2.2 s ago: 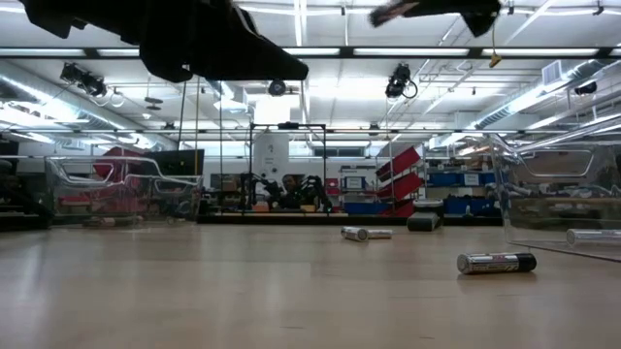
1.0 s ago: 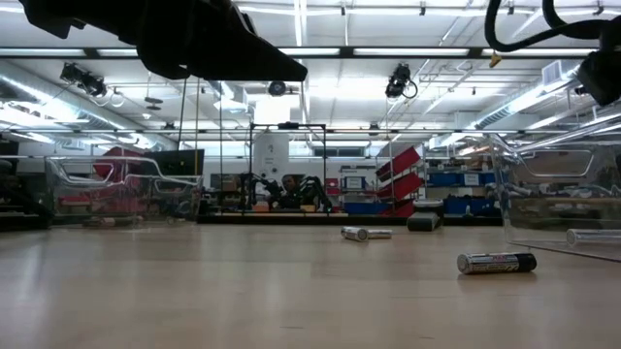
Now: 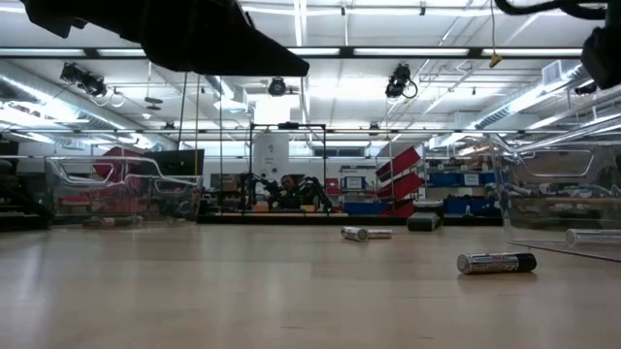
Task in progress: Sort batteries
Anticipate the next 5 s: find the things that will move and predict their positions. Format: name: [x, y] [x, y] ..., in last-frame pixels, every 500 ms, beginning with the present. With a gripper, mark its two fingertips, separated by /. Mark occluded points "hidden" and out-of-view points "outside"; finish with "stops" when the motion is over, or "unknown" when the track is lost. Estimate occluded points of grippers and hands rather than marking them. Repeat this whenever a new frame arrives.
silver battery: [354, 234] [354, 234] [354, 234] [355, 233] [357, 233] [364, 223] [378, 195] [394, 156] [412, 88] [414, 83] [414, 80]
slim silver and black battery: [376, 234] [376, 234] [376, 234] [378, 234] [386, 232] [395, 230] [402, 229] [408, 228] stops
robot's left gripper: [306, 70]/[307, 71] [322, 121]/[322, 124] [334, 179]/[332, 183] [361, 206]/[361, 212] [347, 231]/[342, 239] [339, 240]/[337, 244] [347, 232]/[347, 233] [375, 155]/[375, 156] [391, 100]/[390, 101] [393, 90]/[393, 90] [393, 90]/[393, 90]
robot's right gripper: outside outside [557, 111]/[555, 117] [542, 109]/[542, 115] [540, 108]/[539, 114] [534, 106]/[534, 111] [500, 81]/[500, 87] [466, 33]/[464, 41] [427, 83]/[430, 88] [410, 79]/[413, 87] [411, 83]/[412, 84]

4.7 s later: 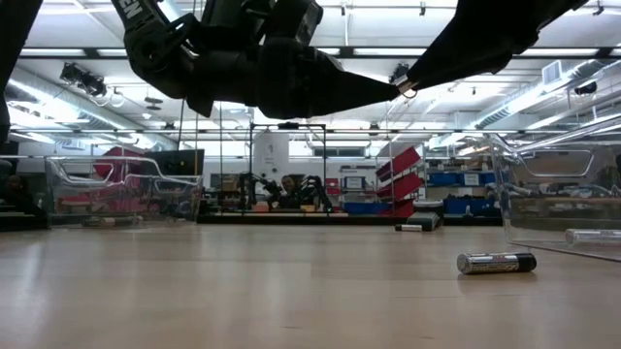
silver battery: [414, 80] [414, 80] [487, 85] hidden hidden hidden hidden hidden [578, 234] stops
silver battery: [598, 238] [598, 238] [598, 238] [598, 238] [598, 238] [598, 238] [600, 238] [606, 240] [612, 241] [618, 242] [618, 242]
robot's left gripper: [393, 90]/[393, 90] [393, 92]/[393, 92] [385, 130]/[382, 129] [383, 134]/[381, 133] [384, 133]/[381, 131] [382, 138]/[380, 136] [380, 143]/[377, 143] [380, 144]/[376, 142] [376, 137]/[362, 129] [426, 86]/[434, 69] [473, 176]/[503, 176]
robot's right gripper: [410, 81]/[412, 86] [411, 83]/[411, 84] [439, 67]/[438, 70] outside outside outside outside outside [556, 86]/[552, 92] outside/[542, 9] outside

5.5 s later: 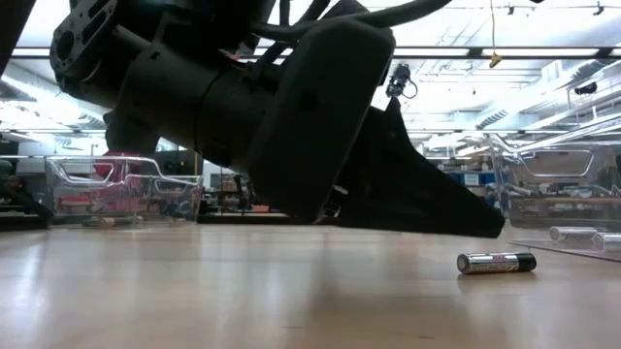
silver and black Energizer battery: [497, 263] [497, 263] [497, 263] [497, 263] [490, 260] [486, 245] [472, 193] hidden hidden hidden hidden
robot's left gripper: [466, 218]/[495, 222] [464, 251]/[496, 258] [458, 268]/[488, 278] [451, 278]/[477, 293] [457, 290]/[464, 296] [468, 275]/[470, 277] [453, 164]/[454, 164] [418, 86]/[420, 87] outside outside outside
robot's right gripper: outside outside outside outside outside outside outside outside/[497, 1] outside outside outside

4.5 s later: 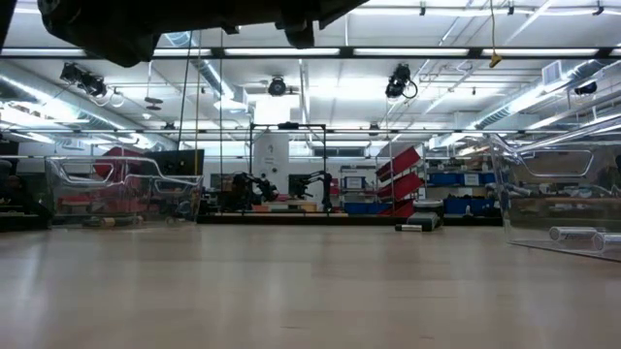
robot's left gripper: outside outside outside outside [413, 12]/[424, 2] [408, 49]/[418, 42] [408, 50]/[418, 43] [407, 54]/[417, 48] [406, 56]/[416, 50] [395, 58]/[398, 55] [392, 131]/[397, 130]
robot's right gripper: outside outside outside outside outside [574, 32]/[570, 36] outside outside outside [587, 19]/[581, 30] [528, 1]/[525, 9]

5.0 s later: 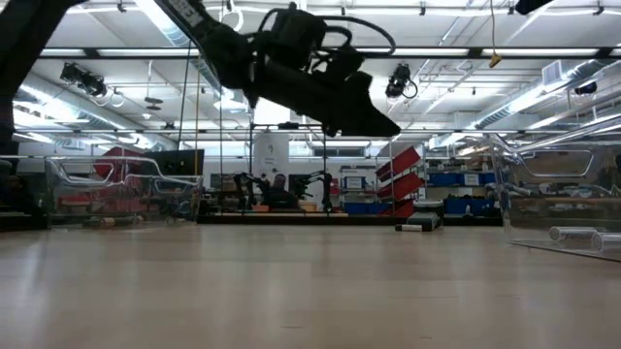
robot's left gripper: [392, 131]/[397, 130] [390, 186]/[396, 185] [386, 180]/[393, 178] [362, 93]/[366, 89] [276, 4]/outside [240, 2]/outside [239, 8]/[238, 0] [240, 10]/[239, 2] [240, 13]/[239, 7] stops
robot's right gripper: [528, 1]/[525, 9] [509, 16]/[508, 22] [498, 26]/[498, 30] [476, 77]/[478, 77] [405, 105]/[406, 105] [367, 164]/[367, 164] [377, 200]/[377, 200] [394, 206]/[394, 206] [397, 218]/[397, 218] stops

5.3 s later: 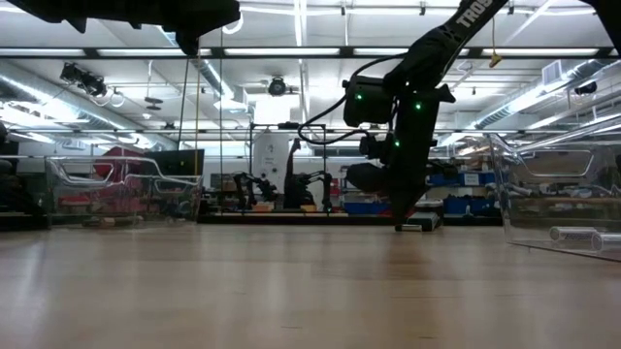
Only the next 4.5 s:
slim silver and black battery: [408, 228] [407, 228] [408, 229] [413, 229] [413, 229] [411, 230] [440, 183] [468, 137] [496, 90] hidden
robot's left gripper: [240, 14]/[239, 7] [240, 17]/[238, 10] [240, 17]/[238, 10] [240, 17]/[238, 11] [240, 19]/[238, 13] [239, 24]/[238, 18] [244, 31]/[243, 25] [248, 41]/[247, 36] stops
robot's right gripper: [396, 218]/[396, 218] [397, 227]/[397, 227] [389, 192]/[389, 192] [414, 221]/[412, 219] [414, 225]/[411, 220] [418, 240]/[414, 236] [417, 240]/[417, 240] [402, 176]/[402, 176] [491, 93]/[491, 93] outside

